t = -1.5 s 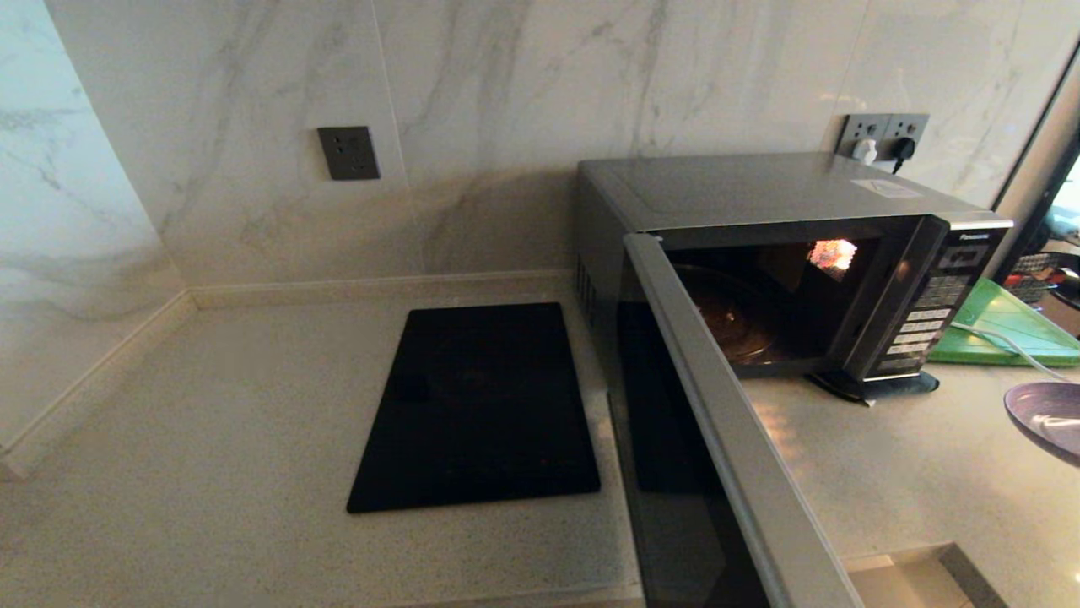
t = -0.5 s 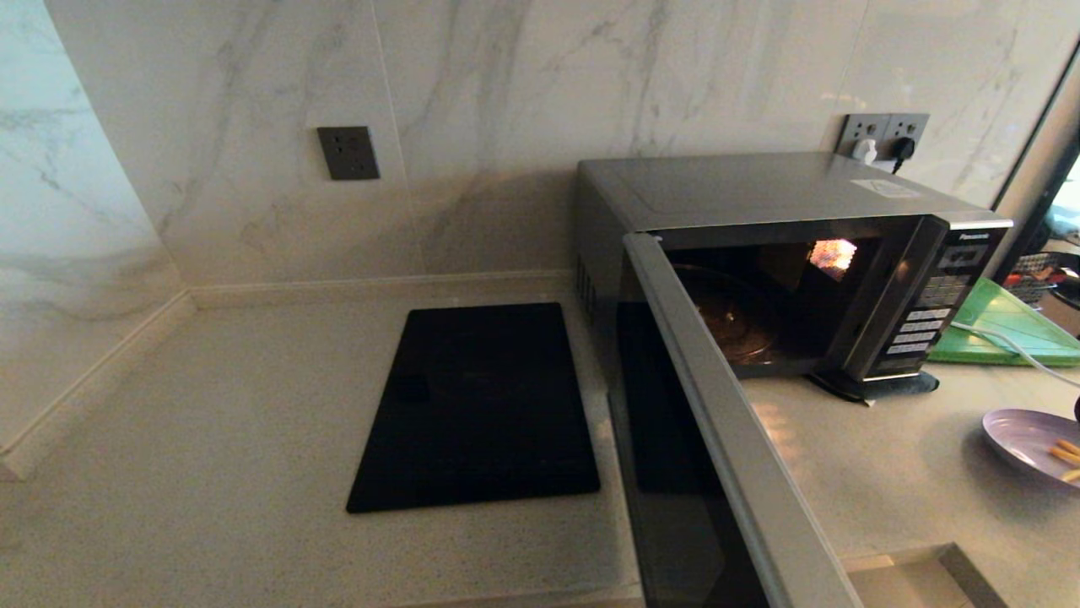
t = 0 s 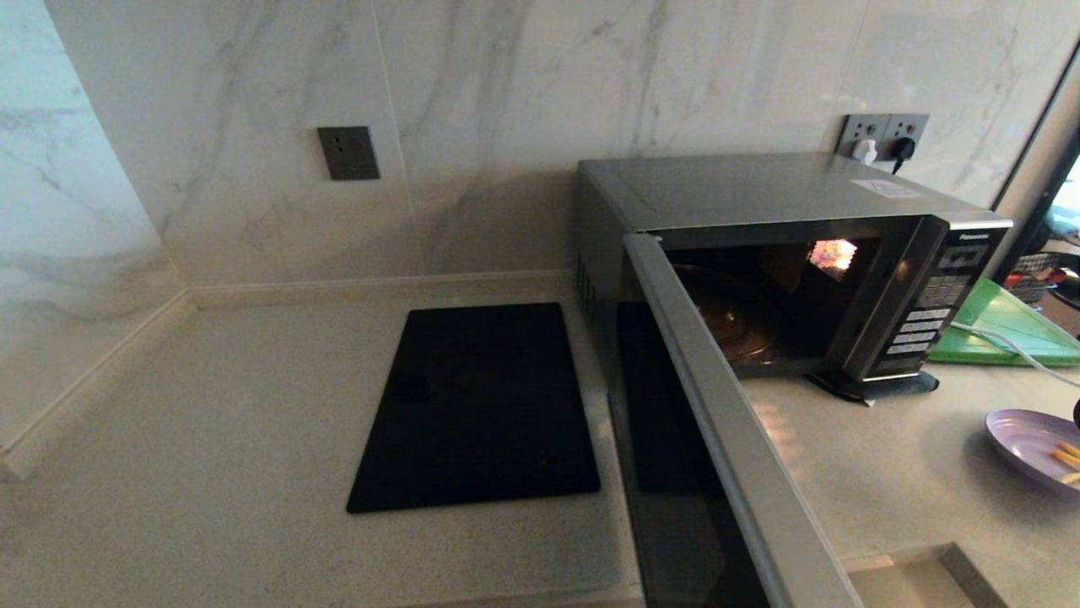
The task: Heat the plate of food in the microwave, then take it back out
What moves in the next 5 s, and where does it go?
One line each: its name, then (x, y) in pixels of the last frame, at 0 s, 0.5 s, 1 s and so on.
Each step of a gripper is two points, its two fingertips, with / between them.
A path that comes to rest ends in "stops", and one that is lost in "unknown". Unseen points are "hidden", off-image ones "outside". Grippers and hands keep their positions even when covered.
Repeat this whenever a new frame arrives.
robot's right gripper: outside outside outside outside (1060, 312)/outside (991, 237)/(1070, 285) (1024, 249)/(1027, 250) (1020, 307)/(1022, 308) (871, 342)/(872, 343) (720, 407)/(722, 406) (658, 454)/(661, 453)

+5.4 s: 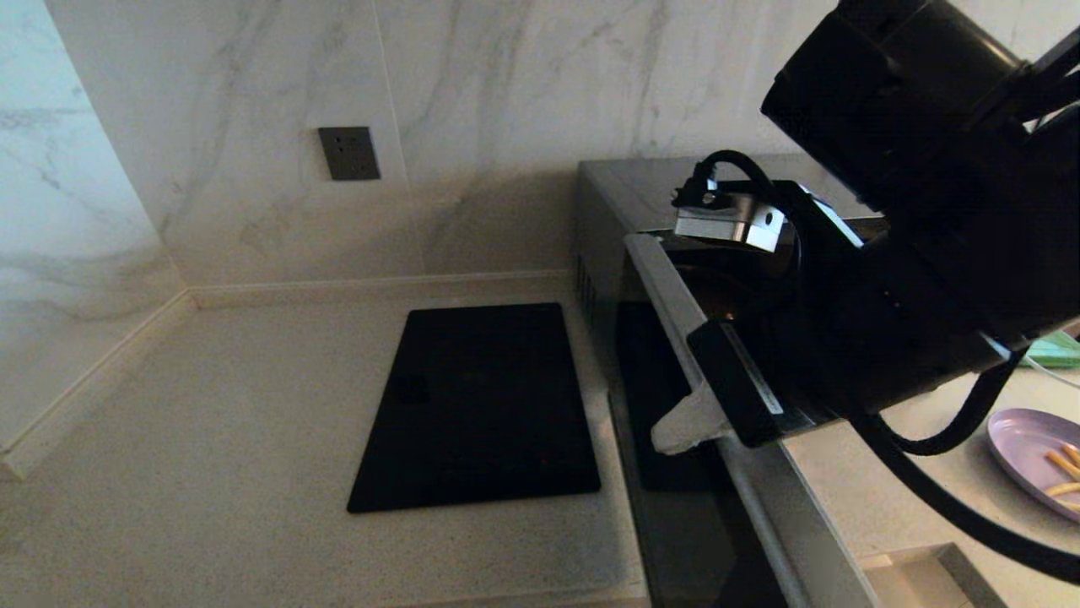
microwave door: (715, 459) (765, 461) (813, 451) (841, 410) (808, 361) (785, 323) (780, 314) stops
robot's right gripper: (669, 435)/(671, 435) (708, 400)/(711, 400) (745, 369)/(748, 370) (829, 339)/(832, 340) (891, 317)/(894, 317) (854, 292)/(856, 293) (837, 265)/(840, 266) (826, 254)/(828, 255) (847, 270)/(849, 270) (989, 342)/(992, 342) outside

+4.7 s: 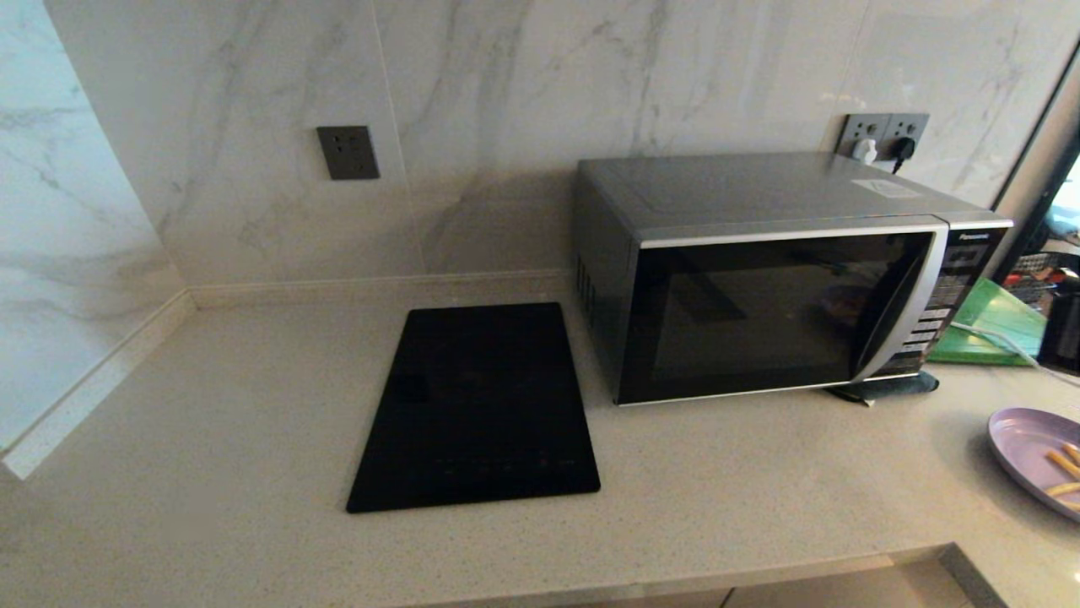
robot's right gripper: (1063, 358)/(1067, 359) (830, 206)/(831, 207) outside outside outside outside outside stops

